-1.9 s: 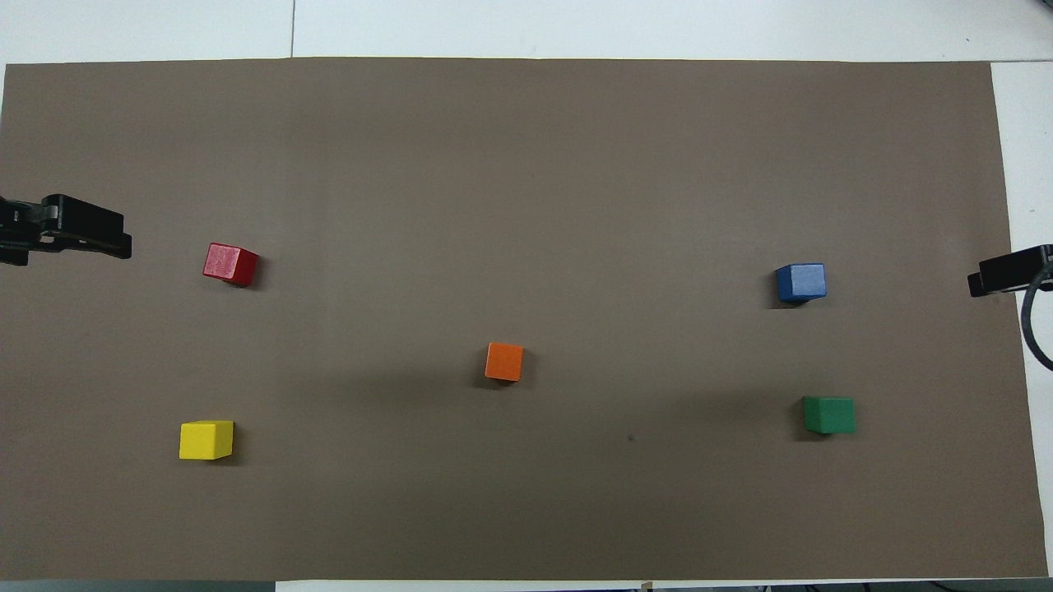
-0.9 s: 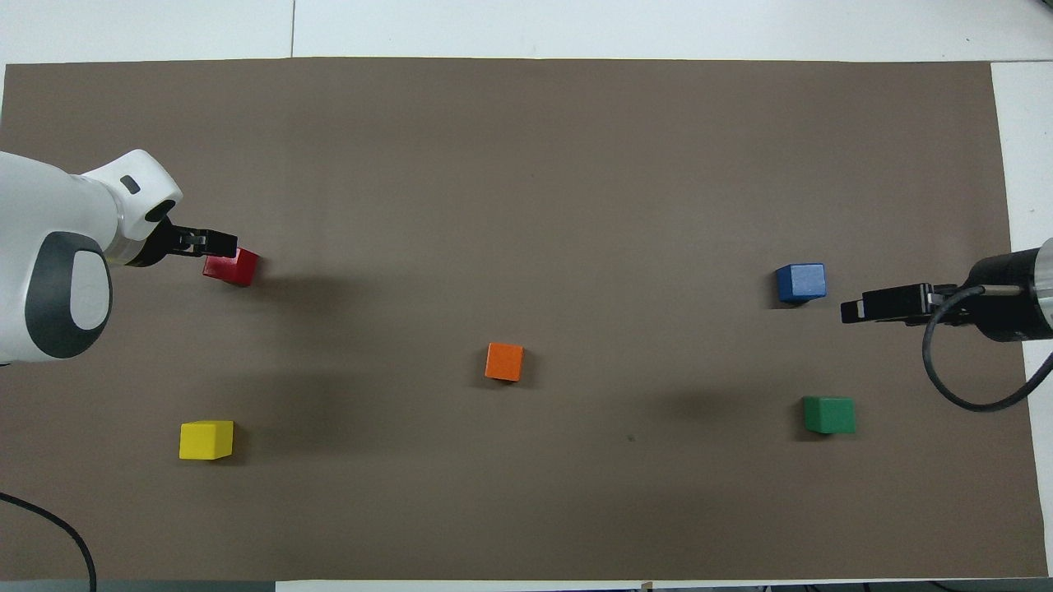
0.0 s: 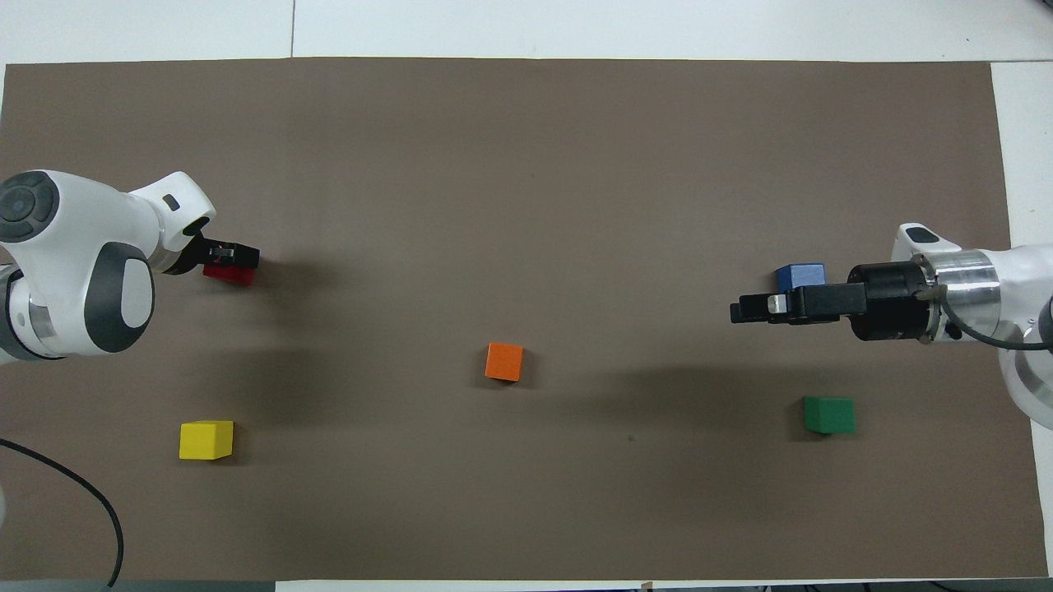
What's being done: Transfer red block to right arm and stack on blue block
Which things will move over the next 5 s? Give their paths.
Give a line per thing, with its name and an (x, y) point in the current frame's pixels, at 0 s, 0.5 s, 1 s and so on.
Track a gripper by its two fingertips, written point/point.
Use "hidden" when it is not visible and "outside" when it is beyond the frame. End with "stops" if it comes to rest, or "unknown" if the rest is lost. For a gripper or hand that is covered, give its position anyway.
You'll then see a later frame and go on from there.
red block: (232, 265) (237, 272) (286, 283) (410, 332) (515, 322) (533, 330) (533, 337) (532, 351) (528, 346) (529, 334) (610, 308)
robot's left gripper: (252, 256)/(195, 251) (259, 265)/(226, 272) (315, 262)/(280, 295) (432, 304)/(411, 359) (522, 296)/(522, 353) (537, 300)/(544, 355) (537, 316)/(544, 369) (535, 323)/(538, 377) (523, 305)/(528, 382) (375, 218)/(378, 311) (262, 211)/(230, 287)
robot's right gripper: (733, 307)/(740, 301) (678, 332)/(719, 321) (619, 306)/(686, 290) (562, 309)/(639, 292) (542, 324)/(622, 313) (508, 336)/(583, 328) (487, 353)/(557, 345) (498, 344)/(542, 339) (495, 340)/(538, 335) (496, 328)/(540, 322) (550, 306)/(589, 292)

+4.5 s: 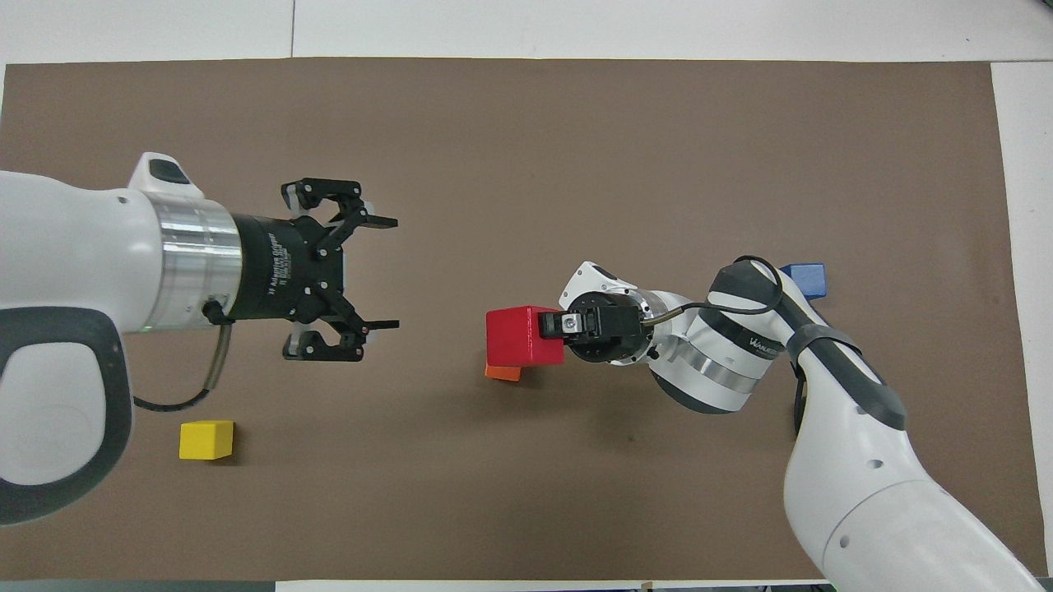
red block: (523, 335) (604, 310) (680, 305) (749, 334) (864, 329) (871, 302) (846, 279) (823, 270) stops
robot's left gripper: (387, 222)/(390, 315) (266, 211)/(237, 288) (184, 237)/(110, 281) (130, 240)/(37, 262) (152, 269)/(60, 288) (157, 286)/(61, 296) (158, 273)/(65, 273) (139, 252)/(40, 252) (139, 261)/(41, 261) (142, 272)/(46, 273) (149, 278)/(55, 279)
robot's right gripper: (496, 329)/(539, 324) (543, 308)/(583, 295) (661, 308)/(687, 290) (731, 330)/(723, 325) (863, 321)/(829, 322) (885, 283)/(843, 285) (853, 267)/(814, 268) (837, 261)/(801, 261) (829, 259)/(793, 259) (834, 263)/(795, 262) (853, 262)/(791, 260)

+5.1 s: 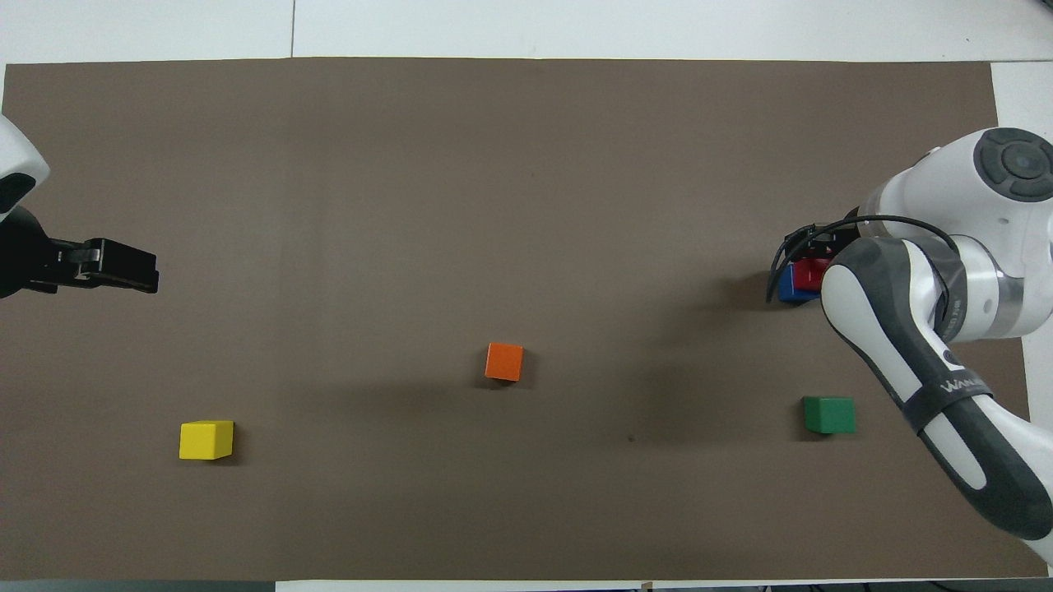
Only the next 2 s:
robot's right gripper: (858, 256)/(795, 254) (936, 220)/(859, 229) (1013, 285)/(924, 291) outside/(966, 297) (1049, 280)/(957, 284)

